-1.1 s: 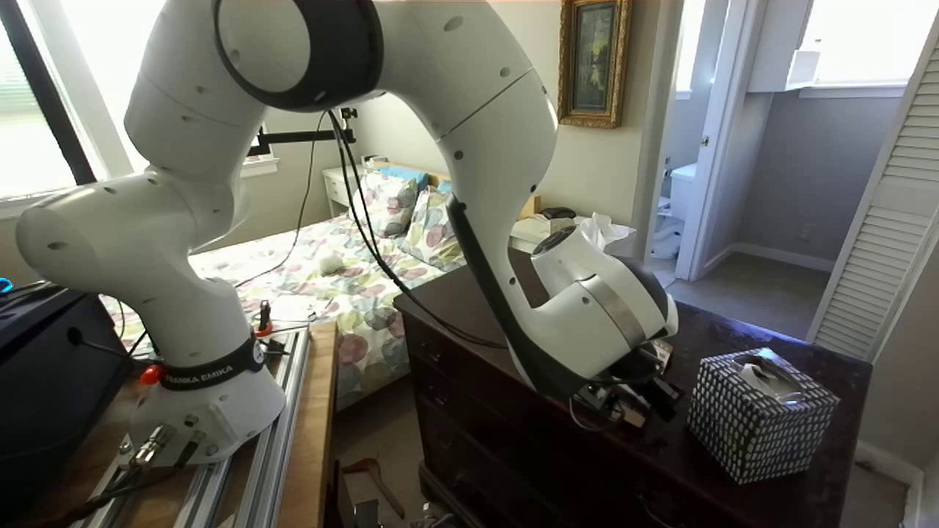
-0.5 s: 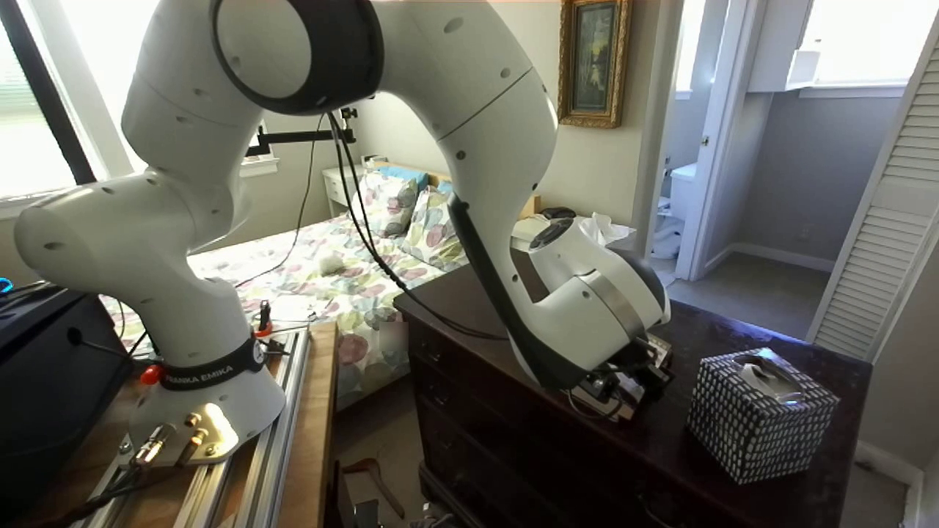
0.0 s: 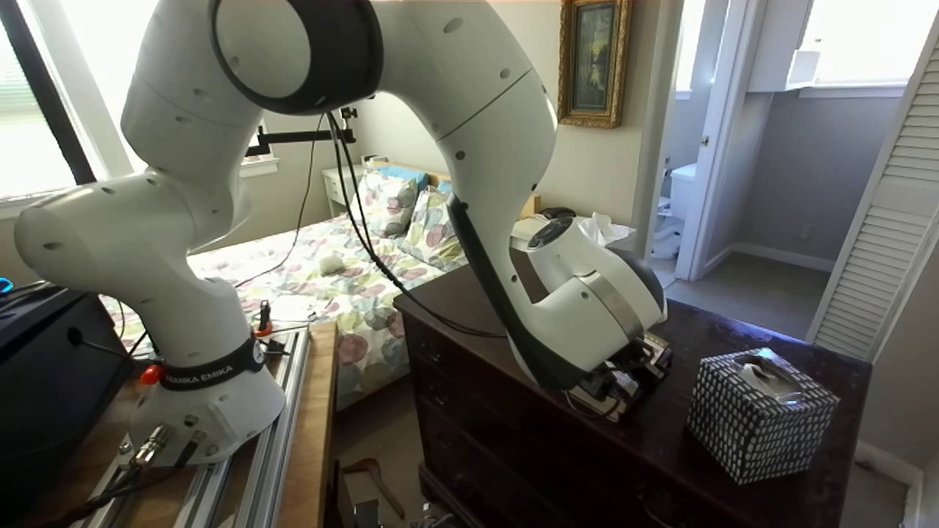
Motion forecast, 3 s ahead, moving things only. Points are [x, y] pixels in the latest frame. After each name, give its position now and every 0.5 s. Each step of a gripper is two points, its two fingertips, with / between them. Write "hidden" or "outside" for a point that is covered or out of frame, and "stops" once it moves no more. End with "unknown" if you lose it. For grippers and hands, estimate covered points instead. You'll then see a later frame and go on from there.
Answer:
gripper: [648, 391]/[647, 391] [642, 387]/[641, 387] [648, 386]/[636, 380] [617, 343]/[585, 331] [565, 354]/[530, 338] [549, 356]/[517, 339] [551, 346]/[520, 328]

